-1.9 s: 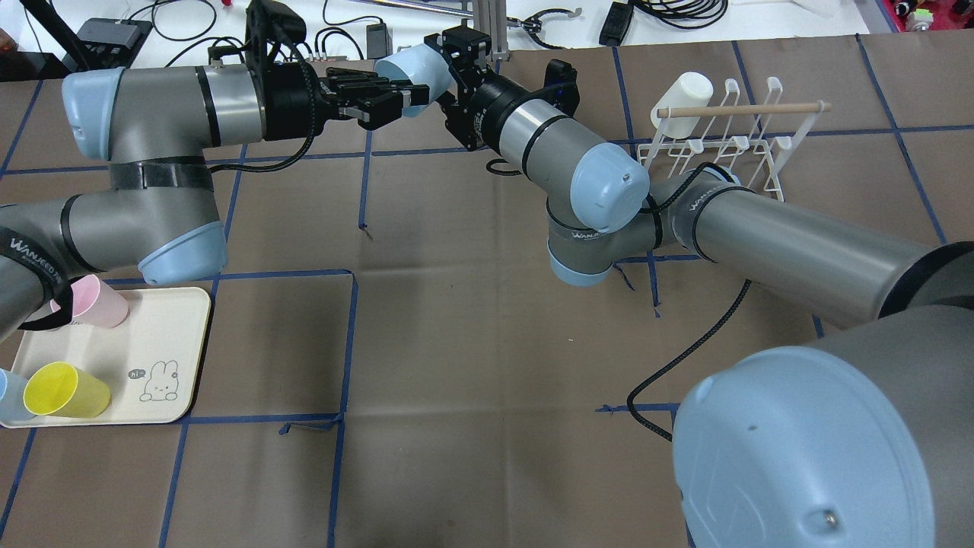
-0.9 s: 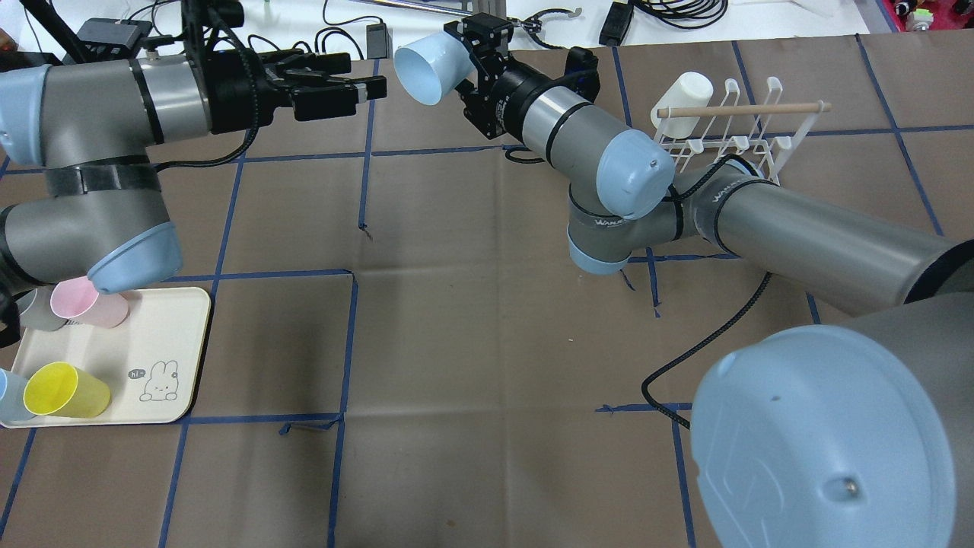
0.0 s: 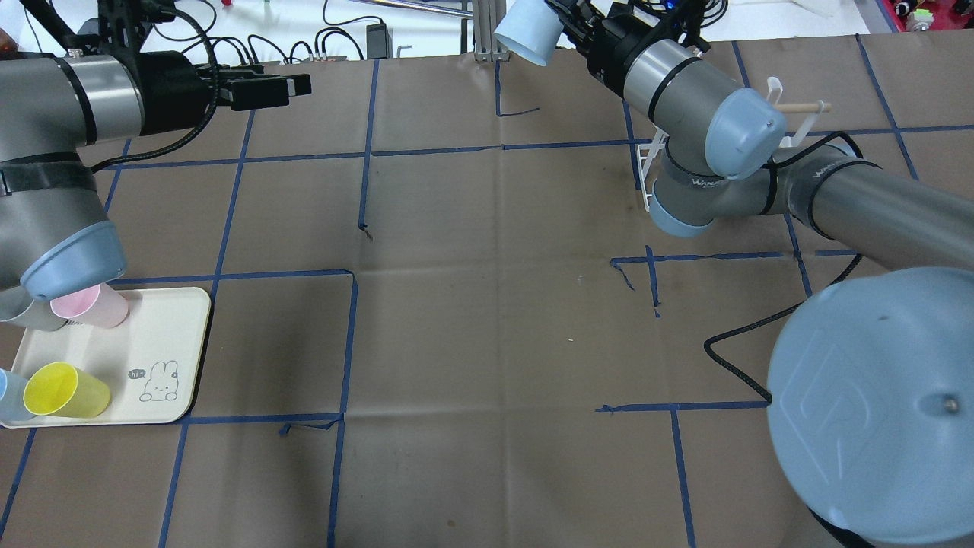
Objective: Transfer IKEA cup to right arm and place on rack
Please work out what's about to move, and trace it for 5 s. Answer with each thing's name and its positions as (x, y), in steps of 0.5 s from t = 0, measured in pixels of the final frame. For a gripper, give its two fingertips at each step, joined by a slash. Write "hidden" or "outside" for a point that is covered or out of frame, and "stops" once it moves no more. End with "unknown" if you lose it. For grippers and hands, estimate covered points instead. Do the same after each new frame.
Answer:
light blue cup: (531, 27) (624, 12) (741, 3) (803, 7) (807, 18) (803, 28) (795, 38) (787, 48) (782, 55) (779, 59) (772, 75)
robot's left gripper: (266, 74)/(309, 83) (253, 103)/(306, 103) (249, 134)/(313, 132) (222, 179)/(294, 180) (222, 205)/(295, 203) (212, 207)/(287, 207) stops
robot's right gripper: outside/(554, 13) outside outside outside outside (780, 22)/(821, 13) (777, 28)/(817, 19) (769, 35)/(809, 27) (765, 42)/(805, 33) stops

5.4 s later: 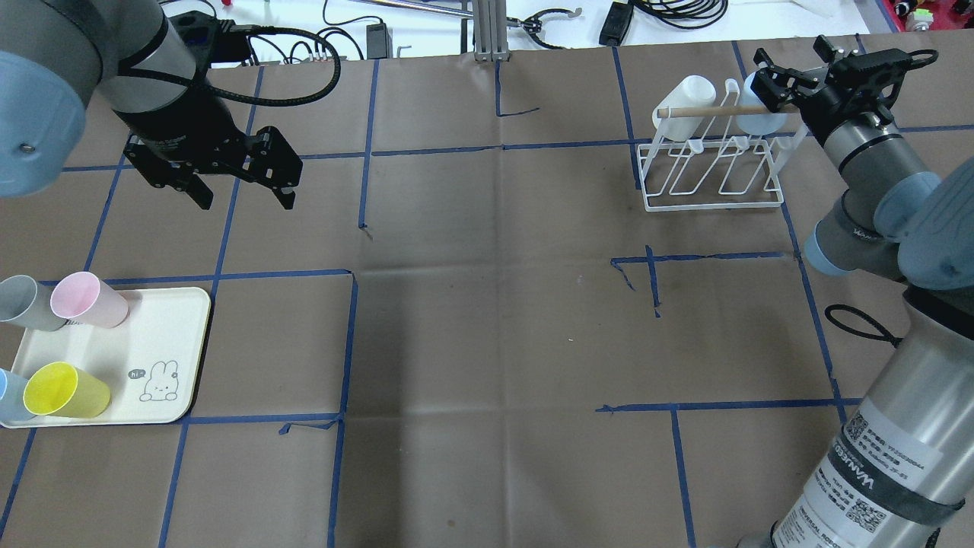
robot's right gripper: (761, 50)/(816, 38) (770, 31)/(828, 21) (784, 4)/outside (792, 25)/(856, 27) (752, 91)/(820, 93) (711, 156)/(783, 158) (716, 216)/(799, 217) (697, 235)/(781, 233) (655, 233)/(733, 223) stops

